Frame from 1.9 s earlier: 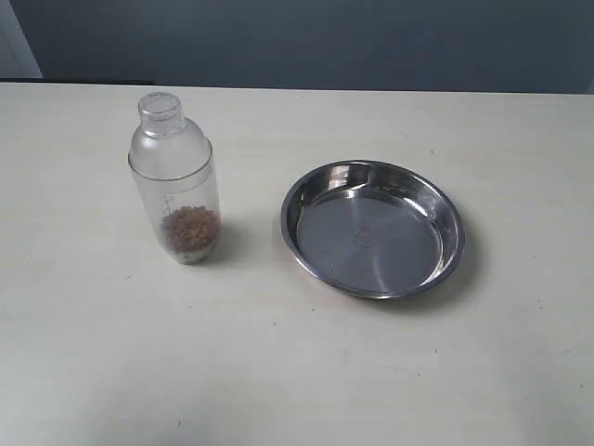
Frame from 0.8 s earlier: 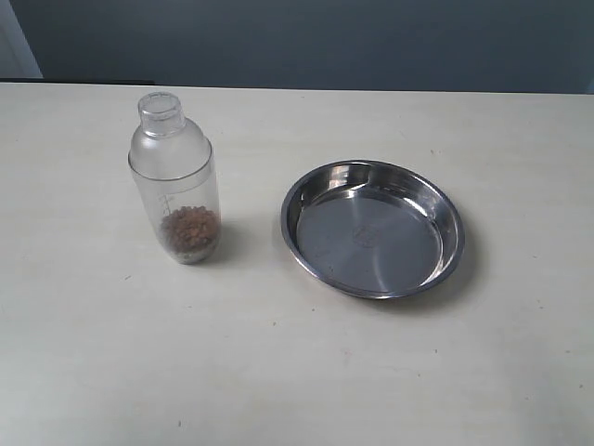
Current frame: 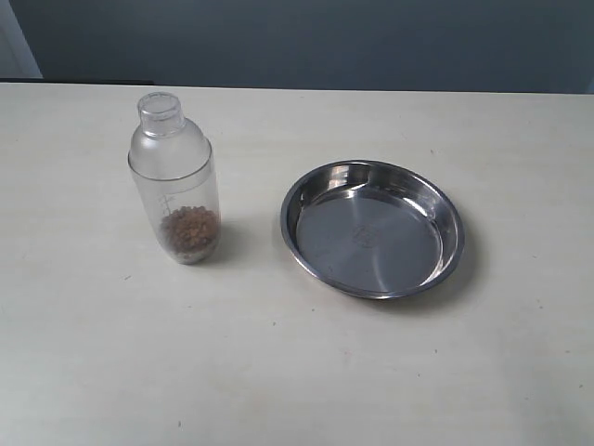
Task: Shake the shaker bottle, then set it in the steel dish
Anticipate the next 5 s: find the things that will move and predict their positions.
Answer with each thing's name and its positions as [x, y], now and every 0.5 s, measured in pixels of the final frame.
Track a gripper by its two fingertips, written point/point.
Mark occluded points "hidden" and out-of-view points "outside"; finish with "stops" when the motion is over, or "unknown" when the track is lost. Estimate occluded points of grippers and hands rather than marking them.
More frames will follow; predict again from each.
robot's left gripper: outside [7, 17]/[88, 44] [81, 160]/[148, 184] [84, 152]/[148, 168] [76, 117]/[137, 129] [60, 122]/[140, 138] [90, 144]/[167, 175] [114, 173]/[186, 209] [122, 172]/[192, 199] [133, 170]/[201, 198] [130, 165]/[199, 192]

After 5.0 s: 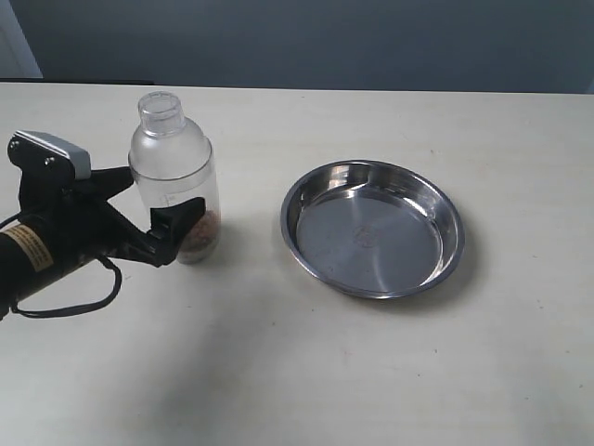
clear plastic shaker bottle: [175, 179] [174, 176] [174, 175] [174, 175] [174, 175] [174, 175] [174, 175] [176, 169] [176, 168] [162, 149] [143, 124]
robot's left gripper: [130, 165]/[199, 192] [137, 162]/[204, 185] [148, 164]/[213, 186] [148, 164]/[213, 188] [144, 161]/[209, 182] [150, 159]/[214, 177] [163, 173]/[224, 190] [164, 166]/[225, 184] [170, 173]/[228, 192] [178, 175]/[228, 194] [184, 178]/[232, 198]

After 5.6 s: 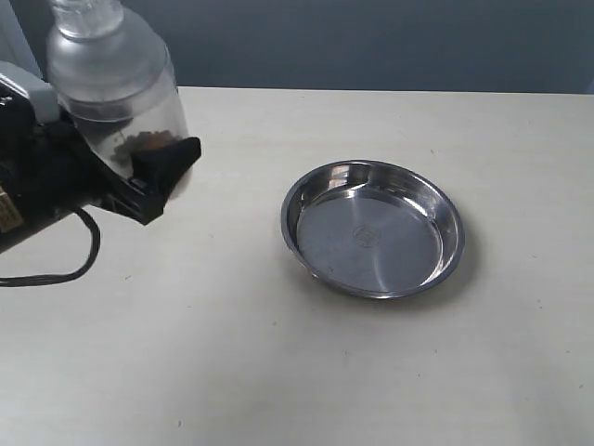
clear plastic shaker bottle: [122, 95] [104, 107] [87, 120] [89, 104] [93, 110] [96, 91] [94, 69] [112, 155] [96, 125] [136, 171] [130, 98]
robot's left gripper: [128, 92]/[193, 124] [84, 91]/[152, 119] [94, 114]/[159, 142] [97, 104]/[163, 134] [99, 108]/[162, 137] [107, 92]/[170, 122] [97, 150]/[163, 172] [103, 183]/[168, 214] [102, 170]/[169, 195] [125, 177]/[189, 201] [112, 104]/[189, 135]

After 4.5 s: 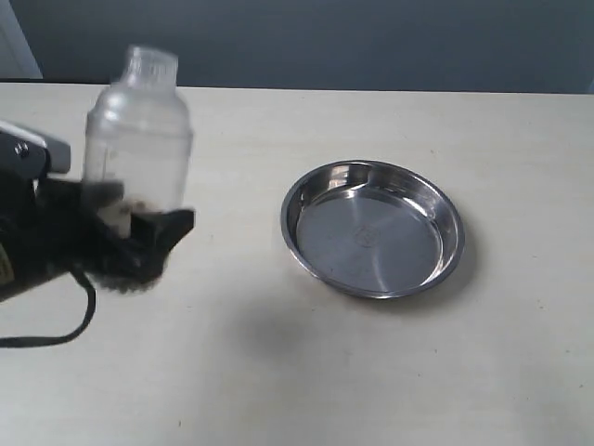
clear plastic shaker bottle: [136, 171] [130, 98] [130, 102] [114, 191] [108, 197] [111, 165] [107, 152] [94, 171] [83, 166] [80, 166] [84, 247]
robot's left gripper: [125, 177]/[189, 201] [112, 104]/[189, 135] [107, 106]/[188, 141] [107, 145]/[183, 176] [89, 89]/[174, 120] [85, 175]/[162, 199] [85, 223]/[158, 244] [86, 158]/[164, 189] [53, 131]/[138, 161] [57, 173]/[136, 197] [72, 245]/[144, 273]

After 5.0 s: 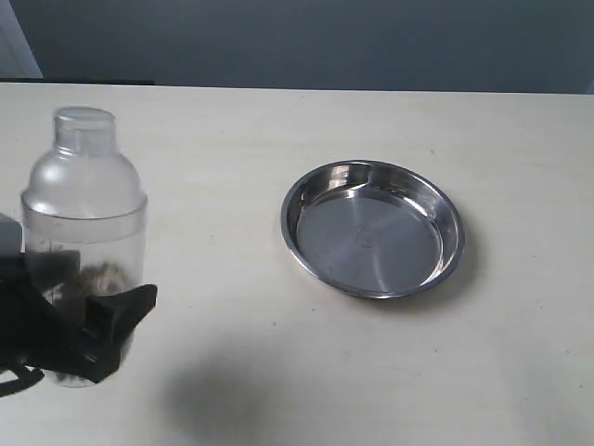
clear plastic shaker bottle: [84, 247] [52, 145] [94, 130] [67, 142] [66, 139] [72, 130] [79, 122] [91, 217] [90, 183] [61, 129] [48, 128]
robot's left gripper: [72, 245]/[144, 273] [38, 157]/[120, 178] [82, 154]/[160, 182] [55, 111]/[140, 140] [64, 184]/[143, 207] [73, 195]/[147, 218] [91, 234]/[161, 261] [77, 157]/[153, 183] [60, 122]/[139, 152] [48, 148]/[127, 177] [50, 209]/[125, 228]

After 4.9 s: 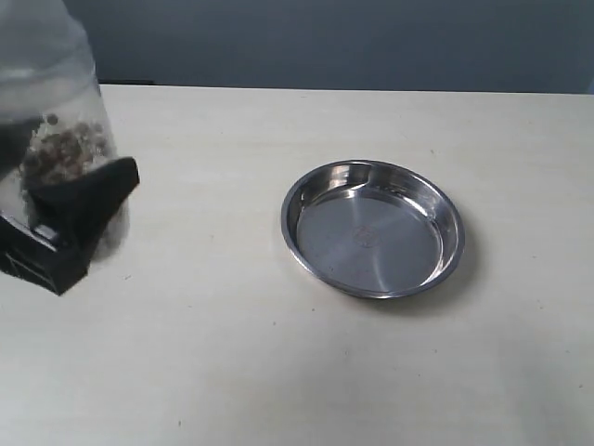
clear plastic shaker bottle: [46, 104] [56, 223] [53, 125] [71, 220] [61, 175] [76, 145] [5, 65] [65, 149] [56, 152] [33, 159] [50, 159]
robot's left gripper: [37, 123]/[119, 155] [52, 220]/[125, 241] [55, 152]/[131, 177] [66, 215]/[137, 241] [59, 170]/[131, 201] [87, 156]/[159, 190] outside/[22, 54] [53, 162]/[131, 183] [67, 171]/[139, 182] [67, 171]/[141, 192] [39, 176]/[112, 169]

